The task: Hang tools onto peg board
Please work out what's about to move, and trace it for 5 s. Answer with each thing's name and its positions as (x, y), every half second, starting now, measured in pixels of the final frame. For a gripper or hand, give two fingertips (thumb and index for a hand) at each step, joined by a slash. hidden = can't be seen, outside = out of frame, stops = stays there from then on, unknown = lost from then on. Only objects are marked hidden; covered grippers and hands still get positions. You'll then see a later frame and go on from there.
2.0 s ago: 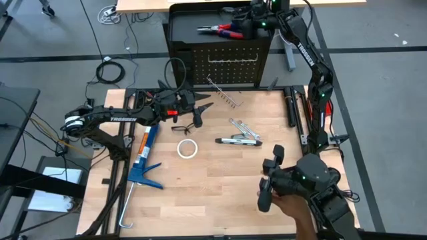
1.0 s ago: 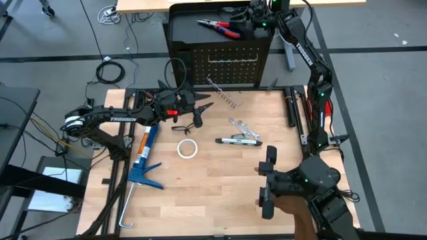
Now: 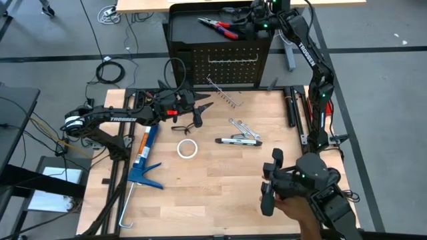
hand on the right: (260, 199)/(263, 177) (262, 194)/(261, 180) (260, 195)/(259, 176) (252, 199)/(251, 168) (255, 191)/(257, 169) (252, 191)/(251, 162) (253, 171)/(266, 145) (264, 166)/(281, 147) (275, 169)/(288, 153) (267, 181)/(269, 161) (268, 173)/(276, 153)
robot's right gripper: (232, 27)/(234, 24) (233, 25)/(233, 25) (233, 21)/(233, 20) (228, 15)/(229, 11) (231, 18)/(232, 16) (229, 12)/(230, 9) outside outside outside (241, 9)/(242, 8) outside

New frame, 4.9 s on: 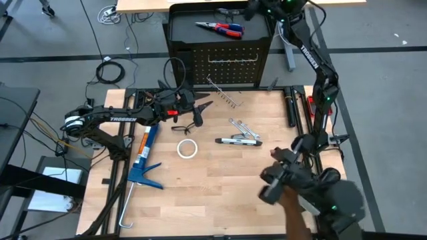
hand on the right: (266, 174)/(272, 151) (274, 168)/(294, 157) (273, 171)/(291, 159) (272, 175)/(288, 160) (272, 178)/(275, 157) (281, 189)/(280, 167) (267, 187)/(273, 164) (265, 193)/(275, 170) (282, 213)/(290, 191) (291, 229)/(294, 207) (277, 221)/(283, 199)
robot's left gripper: (210, 94)/(213, 101) (213, 101)/(216, 108) (214, 103)/(216, 110) (214, 102)/(216, 110) (214, 102)/(216, 110) (214, 102)/(216, 110) (214, 101)/(216, 109) (212, 98)/(215, 105) (211, 74)/(213, 78) (206, 28)/(208, 32) (196, 20)/(198, 22)
robot's right gripper: outside outside outside outside outside (247, 6)/(247, 6) (235, 5)/(235, 5) (236, 1)/outside (250, 8)/(252, 6) (248, 28)/(249, 26) (243, 22)/(244, 20)

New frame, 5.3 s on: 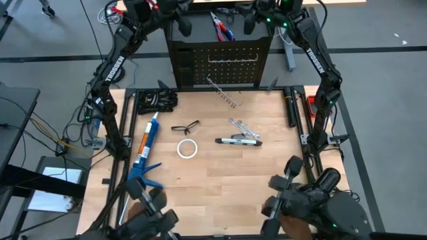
hand on the left: (162, 213)/(148, 194) (168, 225)/(165, 205) (177, 237)/(171, 214) (174, 239)/(171, 220) (172, 239)/(168, 225) (169, 237)/(161, 223) (167, 234)/(153, 221) (164, 231)/(146, 219) stops
hand on the right: (263, 206)/(272, 181) (264, 208)/(264, 183) (258, 212)/(262, 189) (246, 233)/(256, 209) (235, 234)/(254, 210) (241, 224)/(257, 202) (248, 215)/(260, 194) (254, 205)/(264, 187) (258, 206)/(265, 187) (260, 206)/(267, 188) (256, 209)/(266, 189)
robot's left gripper: (191, 0)/(192, 2) outside (189, 4)/(190, 5) (191, 10)/(192, 11) (194, 15)/(194, 15) (190, 12)/(191, 12) stops
robot's right gripper: (235, 7)/(236, 6) (237, 5)/(237, 4) (234, 14)/(235, 13) (223, 29)/(224, 27) (218, 28)/(222, 24) (224, 29)/(230, 24) (219, 30)/(223, 26) (228, 27)/(233, 24) (227, 26)/(232, 23) (230, 22)/(234, 19) (229, 22)/(233, 19)

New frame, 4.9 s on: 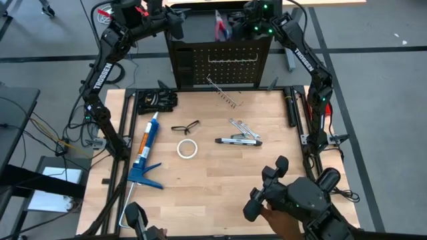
hand on the right: (258, 208)/(266, 189) (250, 214)/(266, 192) (253, 213)/(266, 191) (256, 211)/(266, 191) (259, 210)/(266, 190) (260, 212)/(266, 191) (251, 211)/(263, 189) (252, 210)/(263, 189) (255, 210)/(264, 190) (260, 211)/(266, 191) (265, 217)/(270, 195)
robot's right gripper: (229, 23)/(233, 19) (230, 17)/(235, 14) (216, 19)/(220, 15) (226, 30)/(229, 28) (228, 28)/(232, 25) (231, 25)/(234, 22) (229, 24)/(233, 21) (218, 23)/(221, 20) (222, 30)/(224, 27) (230, 30)/(232, 28) (231, 29)/(234, 26)

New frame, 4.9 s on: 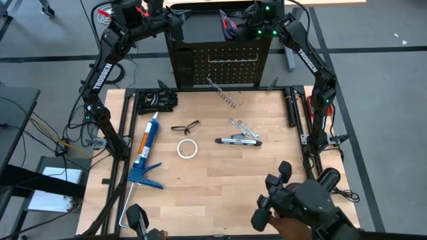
hand on the left: (167, 233)/(149, 221) (171, 234)/(153, 223) (199, 237)/(187, 219) (216, 234)/(202, 217) (220, 231)/(205, 214) (222, 228)/(206, 212) (222, 227)/(206, 211) (222, 228)/(206, 211) (223, 228)/(207, 211) stops
hand on the right: (266, 216)/(271, 195) (263, 219)/(268, 197) (263, 219)/(268, 197) (261, 223)/(266, 201) (258, 223)/(265, 196) (256, 222)/(265, 192) (256, 220)/(266, 189) (256, 219)/(264, 187) (255, 217)/(263, 185) (254, 215)/(260, 182) (252, 215)/(252, 185)
robot's left gripper: (190, 12)/(191, 12) (190, 12)/(191, 12) (209, 29)/(210, 29) (219, 33)/(220, 33) (221, 28)/(222, 28) (221, 28)/(221, 28) (220, 26)/(220, 26) (220, 24)/(220, 25) (220, 25)/(221, 25) (221, 25)/(222, 26) (222, 28)/(223, 28)
robot's right gripper: (231, 30)/(233, 27) (229, 30)/(232, 26) (229, 30)/(233, 25) (227, 32)/(230, 27) (225, 34)/(228, 28) (224, 32)/(227, 24) (224, 31)/(227, 23) (225, 26)/(229, 18) (224, 29)/(226, 20) (222, 29)/(224, 20) (223, 26)/(223, 24)

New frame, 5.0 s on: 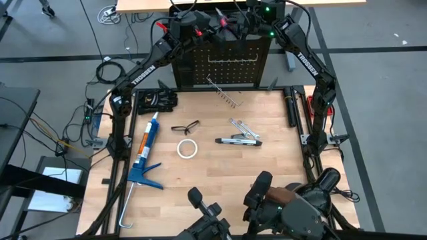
red and blue pliers: (225, 23) (226, 19) (227, 18) (228, 16) (229, 15) (231, 16) (232, 19) (232, 19) (231, 18) (230, 18) (229, 11)
hand on the left: (224, 231)/(209, 214) (224, 230)/(209, 213) (224, 230)/(209, 213) (223, 229)/(208, 213) (222, 230)/(207, 213) (222, 231)/(207, 214) (222, 231)/(207, 214) (223, 232)/(208, 215) (219, 233)/(203, 216) (213, 233)/(197, 217) (193, 232)/(173, 215)
hand on the right: (252, 215)/(252, 185) (255, 212)/(257, 177) (256, 211)/(262, 179) (257, 211)/(267, 180) (259, 210)/(271, 182) (260, 209)/(275, 184) (261, 208)/(278, 185) (262, 208)/(276, 185) (264, 211)/(277, 186) (266, 213)/(277, 189) (258, 202)/(276, 192)
robot's left gripper: (222, 28)/(223, 28) (223, 25)/(224, 26) (223, 25)/(223, 26) (222, 25)/(223, 25) (222, 25)/(222, 25) (222, 25)/(222, 25) (222, 26)/(222, 27) (222, 27)/(222, 28) (222, 28)/(223, 28) (218, 23)/(218, 23) (204, 12)/(204, 13)
robot's right gripper: (223, 26)/(223, 24) (222, 30)/(223, 25) (222, 27)/(224, 21) (225, 21)/(228, 15) (229, 17)/(233, 12) (233, 17)/(238, 13) (235, 16)/(240, 13) (236, 18)/(241, 15) (235, 21)/(239, 19) (234, 17)/(237, 14) (233, 11)/(236, 7)

